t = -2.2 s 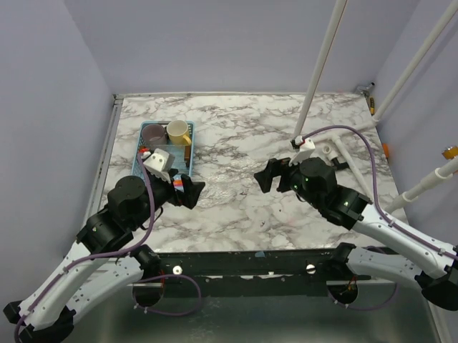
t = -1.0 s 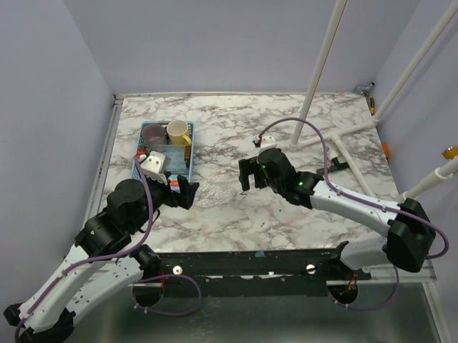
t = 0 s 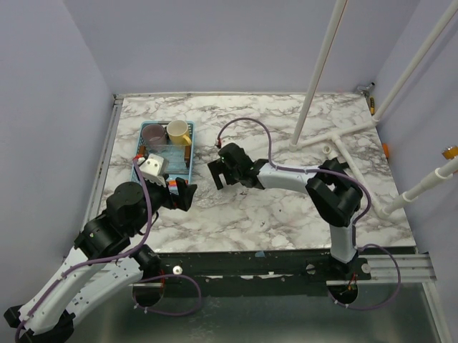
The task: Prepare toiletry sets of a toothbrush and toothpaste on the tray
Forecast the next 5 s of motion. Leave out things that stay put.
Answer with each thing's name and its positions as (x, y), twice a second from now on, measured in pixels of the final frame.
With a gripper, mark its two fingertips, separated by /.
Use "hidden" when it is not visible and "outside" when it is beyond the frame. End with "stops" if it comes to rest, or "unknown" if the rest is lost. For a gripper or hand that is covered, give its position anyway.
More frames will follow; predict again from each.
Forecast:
clear textured oval tray: (229, 185) (229, 185) (233, 188) (240, 196) (248, 206) (254, 215) (256, 218) stops
robot's left gripper: (169, 175)/(196, 184) (169, 175)/(196, 184) (169, 175)/(196, 184) (169, 175)/(196, 184) (169, 175)/(196, 184) (168, 176)/(194, 185) (168, 176)/(194, 185) (169, 176)/(196, 185) (167, 185)/(194, 182) (156, 199)/(174, 179) (155, 203)/(165, 182)
robot's right gripper: (216, 182)/(236, 172) (216, 185)/(236, 174) (219, 187)/(239, 177) (229, 191)/(251, 185) (237, 198)/(260, 196) (243, 210)/(266, 209) (246, 218)/(270, 216) (243, 214)/(268, 210) (241, 207)/(267, 201) (243, 216)/(267, 209) (240, 220)/(264, 213)

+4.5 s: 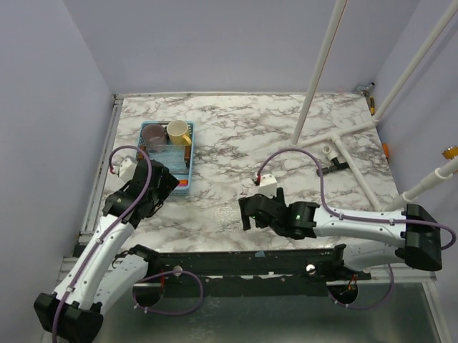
blue plastic basket: (164, 157) (164, 157) (164, 157) (164, 157) (168, 156) (183, 152) (210, 152) (235, 156) (245, 159) (255, 167) (251, 167)
yellow mug: (179, 133) (179, 133) (179, 133) (179, 133) (183, 132) (202, 132) (233, 138) (261, 153) (272, 160) (282, 172) (278, 173)
mauve mug: (154, 136) (154, 136) (154, 136) (154, 136) (159, 134) (179, 130) (213, 129) (248, 136) (264, 142) (277, 152) (274, 153)
clear holder with brown ends: (165, 156) (165, 156) (165, 156) (165, 156) (168, 154) (182, 150) (210, 149) (235, 154) (245, 156) (256, 165) (253, 165)
orange toothpaste tube: (172, 182) (172, 182) (172, 182) (172, 182) (173, 181) (179, 177) (195, 173) (210, 170) (218, 168) (228, 174) (224, 173)
pink toothpaste tube: (171, 186) (171, 186) (171, 186) (171, 186) (172, 185) (177, 181) (191, 177) (205, 173) (212, 169) (220, 175) (217, 174)
robot's left gripper: (156, 199)/(174, 180) (155, 203)/(165, 182) (154, 199)/(161, 184) (158, 191)/(161, 186) (159, 188)/(161, 183) (163, 180)/(166, 177) (181, 173)/(185, 171) (196, 166)/(200, 165) (207, 162)/(211, 162) (214, 166)/(217, 167) (207, 162)/(210, 163)
robot's right gripper: (243, 216)/(267, 209) (240, 220)/(264, 213) (241, 223)/(264, 216) (241, 225)/(265, 217) (242, 225)/(265, 218) (244, 222)/(268, 215) (246, 220)/(270, 213) (247, 221)/(270, 214) (248, 223)/(271, 216) stops

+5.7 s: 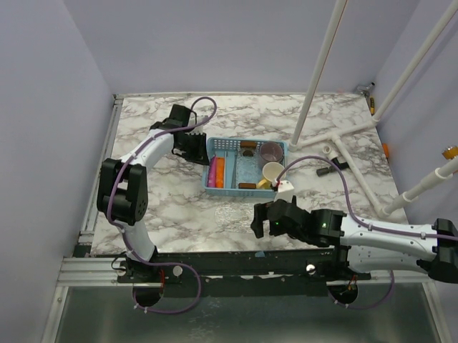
blue plastic basket: (245, 167) (245, 167) (245, 167) (245, 167) (244, 163) (244, 159) stops
yellow mug: (272, 174) (272, 174) (272, 174) (273, 174) (272, 167) (271, 163) stops
mauve mug: (270, 154) (270, 154) (270, 154) (270, 153) (268, 148) (267, 145) stops
clear holder with brown ends: (248, 165) (248, 165) (248, 165) (247, 165) (246, 159) (245, 155) stops
pink toothpaste tube: (212, 172) (212, 172) (212, 172) (212, 172) (212, 169) (211, 164) stops
robot's left gripper: (206, 163)/(209, 163) (206, 163)/(208, 163) (202, 161)/(213, 160) (189, 159)/(202, 158) (184, 173)/(197, 172) (182, 178)/(196, 177) (175, 173)/(190, 173) (173, 171)/(189, 171) stops
robot's right gripper: (252, 225)/(275, 219) (255, 210)/(280, 207) (245, 202)/(269, 200) (240, 195)/(264, 195) (237, 189)/(261, 189) (233, 182)/(257, 183) (234, 184)/(258, 185) (249, 201)/(273, 201) (248, 213)/(273, 214) (247, 218)/(272, 218) (241, 220)/(266, 219)

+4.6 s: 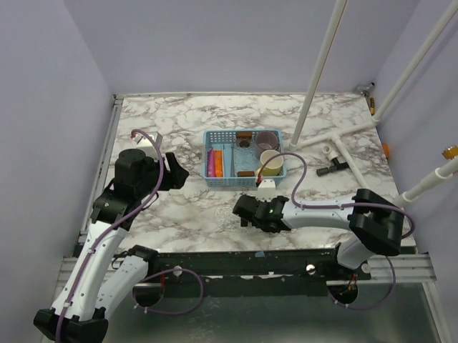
clear textured oval tray: (257, 219) (252, 222) (248, 224) stops
robot's right gripper: (247, 218)/(271, 218) (241, 220)/(265, 219) (238, 226)/(262, 223) (235, 226)/(260, 223) (232, 197)/(258, 194) (247, 156)/(272, 154) (252, 154)/(268, 152) (255, 159)/(264, 158) (259, 162)/(262, 162) (261, 161)/(262, 161) (264, 149)/(265, 149)

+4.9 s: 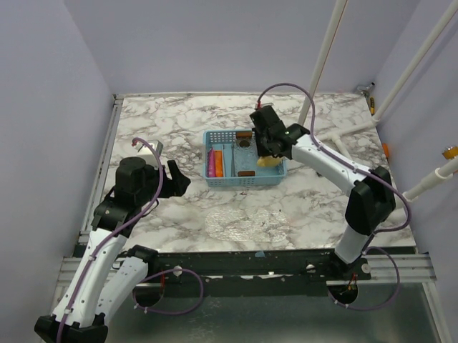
yellow mug: (270, 155) (258, 164) (238, 194) (224, 215) (219, 219) (216, 218) stops
robot's left gripper: (172, 179)/(189, 179) (169, 178)/(187, 179) (161, 176)/(180, 176) (147, 176)/(168, 175) (143, 177)/(166, 175) (141, 178)/(167, 175) (141, 178)/(167, 175) (141, 178)/(168, 176) (142, 178)/(168, 176) stops
robot's right gripper: (263, 150)/(264, 150) (251, 159)/(251, 159) (227, 190)/(227, 190) (217, 210)/(217, 210) (211, 217)/(212, 217) (208, 215)/(209, 215) (204, 215)/(211, 214) (210, 204)/(221, 202) (241, 172)/(251, 171) (256, 148)/(266, 148) (258, 145)/(267, 144)

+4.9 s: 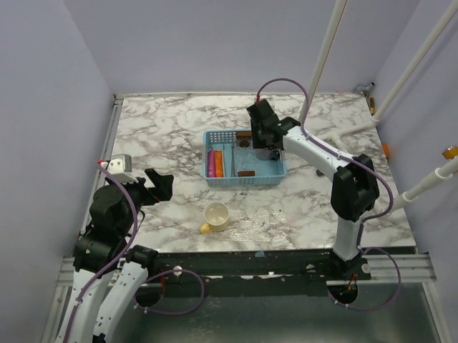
mauve mug: (267, 144) (267, 144) (267, 144) (267, 144) (267, 144) (269, 142) (268, 143) (273, 169) (279, 202) (280, 219) (279, 222)
robot's right gripper: (258, 144)/(267, 143) (258, 148)/(266, 147) (254, 142)/(261, 141) (254, 142)/(258, 141) (255, 142)/(256, 142) (257, 142)/(257, 142) (256, 136)/(257, 136) (267, 170)/(267, 169) (271, 206)/(271, 206) (269, 217)/(269, 217) (268, 219)/(268, 219)

